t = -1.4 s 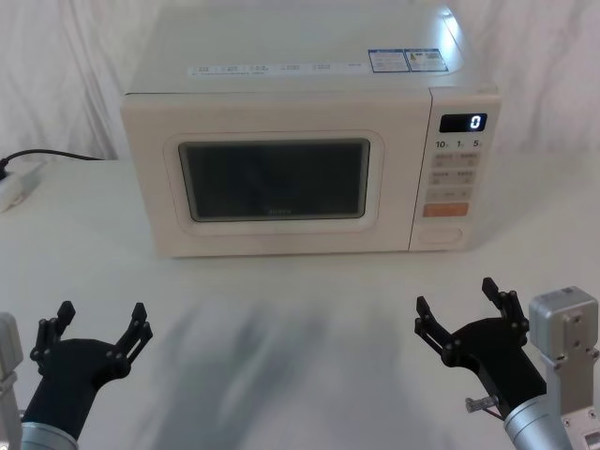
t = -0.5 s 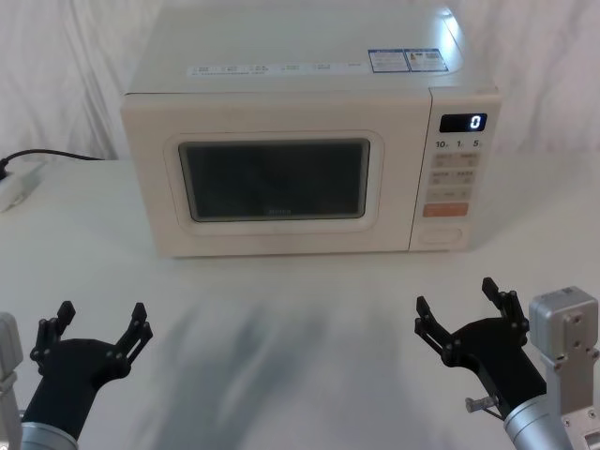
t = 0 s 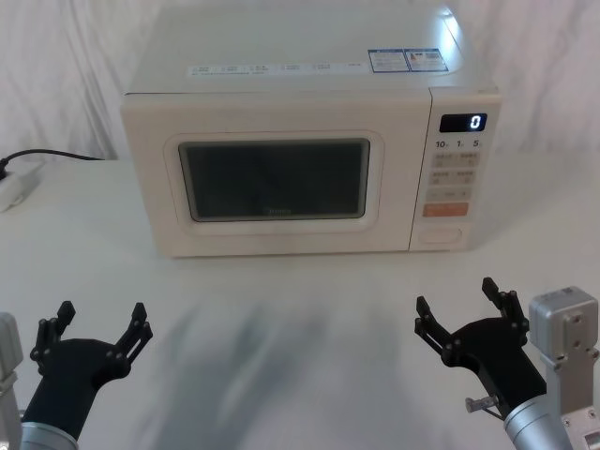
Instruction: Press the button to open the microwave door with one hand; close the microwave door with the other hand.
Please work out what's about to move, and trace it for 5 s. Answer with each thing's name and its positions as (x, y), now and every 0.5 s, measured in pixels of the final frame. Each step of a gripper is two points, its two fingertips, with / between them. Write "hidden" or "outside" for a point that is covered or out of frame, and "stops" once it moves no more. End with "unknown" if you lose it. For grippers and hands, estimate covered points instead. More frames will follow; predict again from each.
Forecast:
right gripper: (421, 299)/(487, 280) (432, 296)/(476, 283) (443, 293)/(466, 287) (451, 292)/(461, 290) (454, 290)/(462, 288) (452, 275)/(460, 274) (445, 260)/(452, 258) (437, 250)/(444, 249) (431, 247)/(438, 246) (430, 243)/(437, 242) (433, 237)/(439, 236)

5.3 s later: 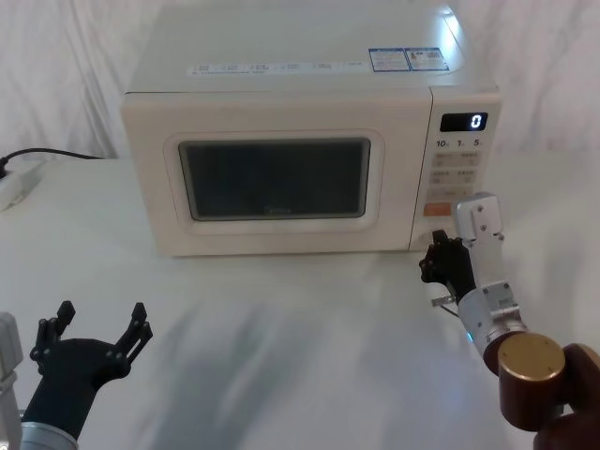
white microwave door: (277, 174) (277, 174) (277, 174) (277, 174) (277, 174) (277, 175) (267, 201) (231, 252) (199, 268) (195, 270) (195, 271)
right gripper: (436, 233)/(442, 232) (438, 232)/(444, 231) (440, 231)/(446, 230) (441, 231)/(448, 230) (441, 230)/(447, 229) (439, 229)/(446, 227) (438, 228)/(444, 226) (439, 226)/(446, 224) (441, 227)/(447, 226) (447, 236)/(453, 235) (460, 246)/(469, 243)

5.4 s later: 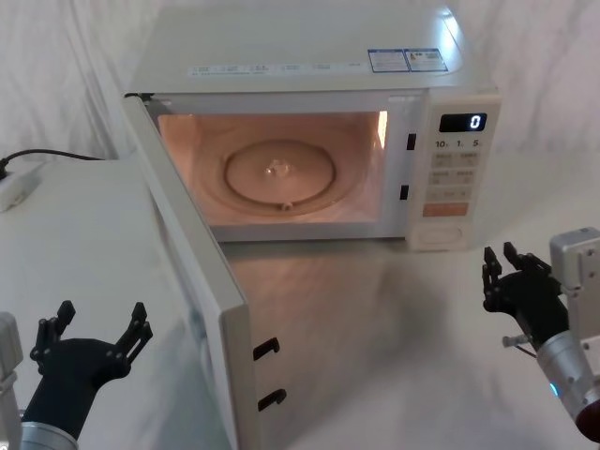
right gripper: (487, 249)/(507, 245) (497, 262)/(544, 251) (496, 268)/(559, 256) stops

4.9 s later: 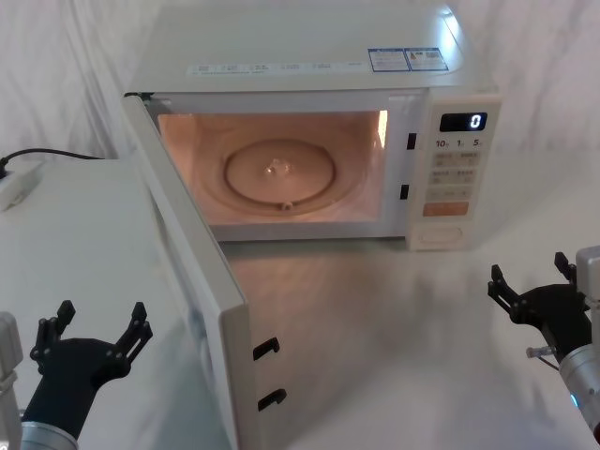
white microwave door: (195, 271) (195, 271) (195, 271) (195, 271) (195, 271) (195, 271) (195, 271) (195, 271) (209, 263) (233, 250) (255, 236)
left gripper: (68, 303)/(140, 304) (74, 302)/(134, 303) (89, 303)/(118, 304) (98, 307)/(105, 307) (86, 291)/(93, 293) (95, 272)/(103, 275) (120, 252)/(127, 254) (144, 231)/(151, 234) (170, 210)/(178, 214) (197, 190)/(206, 193) (223, 171)/(231, 173)

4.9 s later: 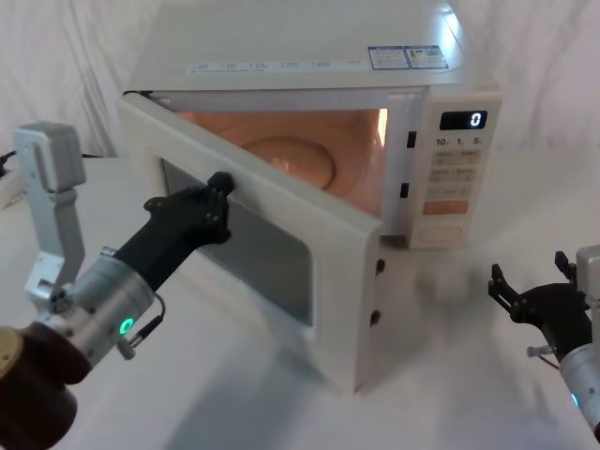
white microwave door: (252, 240) (264, 221) (276, 202) (277, 188) (277, 181) (277, 176) (274, 175) stops
left gripper: (219, 174)/(228, 176) (237, 158)/(246, 160) (255, 142)/(263, 143) (262, 135)/(269, 137) (269, 128)/(277, 130) (269, 126)/(276, 127) (266, 125)/(274, 126) (264, 123)/(272, 125) (263, 121)/(271, 123) (264, 118)/(272, 119) (249, 122)/(257, 123)

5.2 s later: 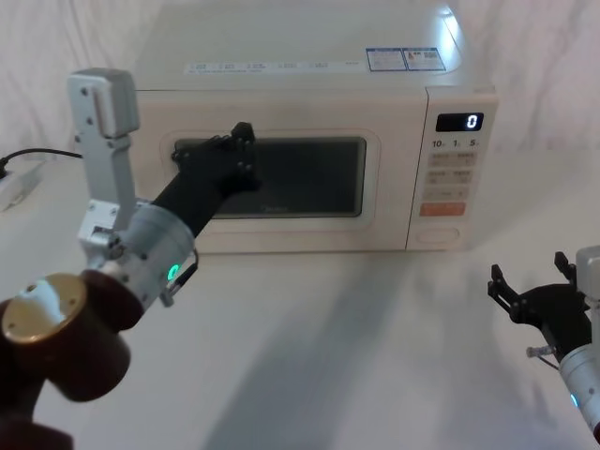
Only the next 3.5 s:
left gripper: (241, 124)/(249, 126) (185, 162)/(193, 163) (130, 198)/(143, 200) (96, 237)/(132, 240) (80, 265)/(134, 268) (70, 281)/(135, 285) stops

